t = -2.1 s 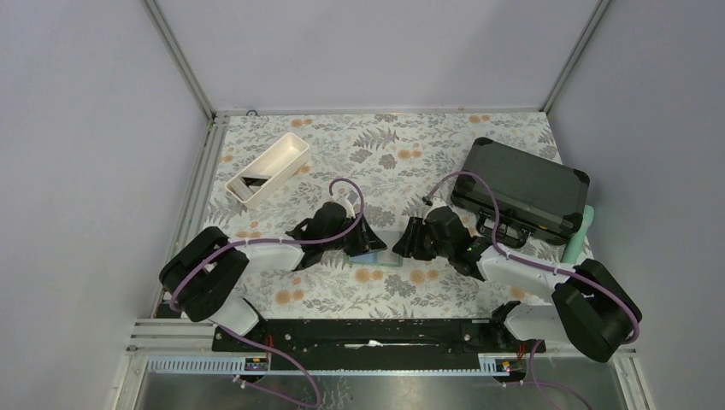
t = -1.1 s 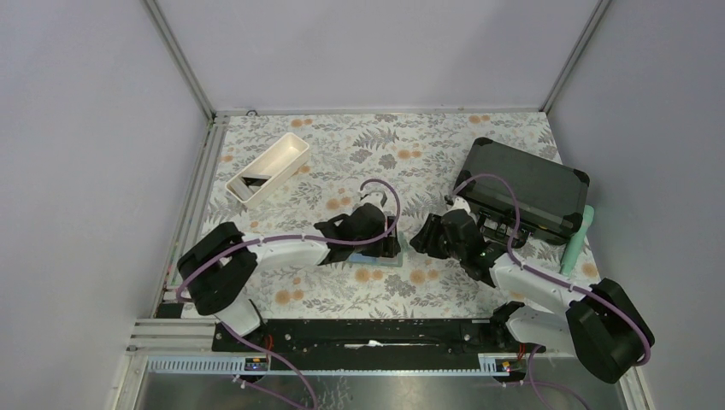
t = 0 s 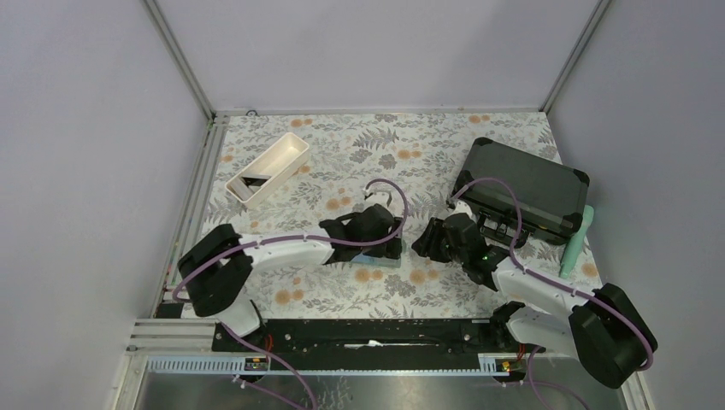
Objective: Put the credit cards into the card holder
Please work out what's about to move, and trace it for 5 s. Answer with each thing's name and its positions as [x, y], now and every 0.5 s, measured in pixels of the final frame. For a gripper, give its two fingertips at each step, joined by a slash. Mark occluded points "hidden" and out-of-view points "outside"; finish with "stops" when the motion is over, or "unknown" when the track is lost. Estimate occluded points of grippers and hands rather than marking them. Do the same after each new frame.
robot's left gripper: [374, 244]/[400, 248] [322, 203]/[348, 197] [256, 172]/[274, 159] [235, 180]/[249, 169] [231, 184]/[244, 174] [232, 189]/[244, 180] [234, 190]/[246, 181] [238, 191]/[248, 183] [236, 186]/[245, 179] [236, 186]/[239, 184] [234, 185]/[236, 184]

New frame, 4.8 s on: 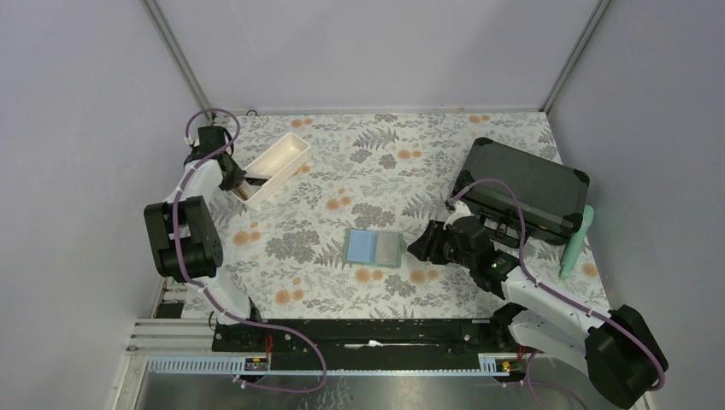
orange credit card: [240, 190] [269, 188] [298, 186] [348, 223] [373, 247] [375, 246] [373, 243] [378, 244] [383, 242] stops
robot's left gripper: [236, 185]/[238, 183] [229, 181]/[230, 181] [266, 172]/[267, 172] [350, 212]/[350, 212] [372, 242]/[373, 242] [373, 237]/[374, 237] [369, 232]/[369, 232] [377, 240]/[378, 240] [359, 237]/[377, 237] [341, 246]/[367, 243] [338, 250]/[363, 247]
robot's right gripper: [409, 248]/[419, 248] [409, 247]/[419, 248] [405, 241]/[418, 241] [391, 240]/[399, 237] [389, 250]/[395, 251] [386, 245]/[390, 245] stops

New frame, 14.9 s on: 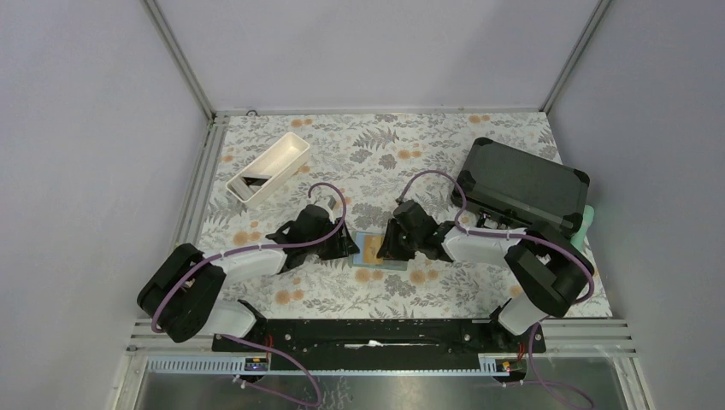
robot's left gripper: [347, 252]/[358, 250] [349, 252]/[359, 250] [351, 251]/[359, 250] [341, 243]/[352, 241] [344, 242]/[356, 240] [350, 242]/[358, 240] [351, 243]/[359, 241] [352, 243]/[360, 241] [354, 245]/[362, 243] [345, 245]/[361, 241] [314, 234]/[339, 227]
robot's right gripper: [378, 255]/[383, 256] [374, 255]/[378, 255] [373, 253]/[379, 254] [371, 248]/[380, 249] [373, 248]/[382, 249] [372, 246]/[380, 248] [371, 246]/[378, 247] [370, 245]/[375, 246] [367, 244]/[373, 245] [369, 239]/[380, 240] [387, 229]/[405, 229]

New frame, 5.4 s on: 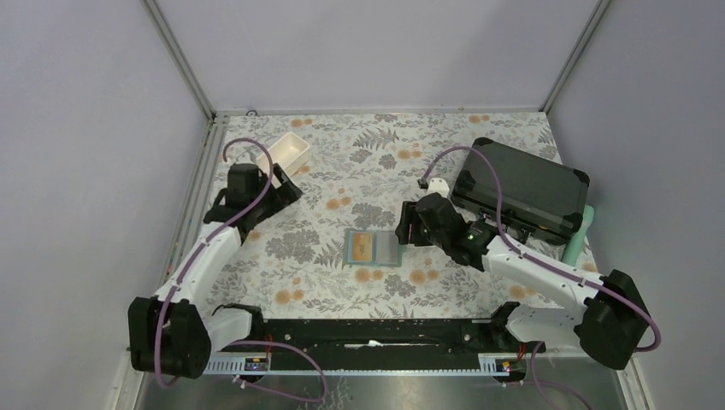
robot's left gripper: [276, 207]/[300, 191] [242, 182]/[265, 162] [230, 187]/[252, 167] [233, 186]/[255, 166] [233, 188]/[255, 168] [232, 188]/[254, 168] [234, 188]/[257, 168] [236, 188]/[258, 167] [233, 182]/[254, 163] [236, 181]/[244, 174] [239, 180]/[240, 179]

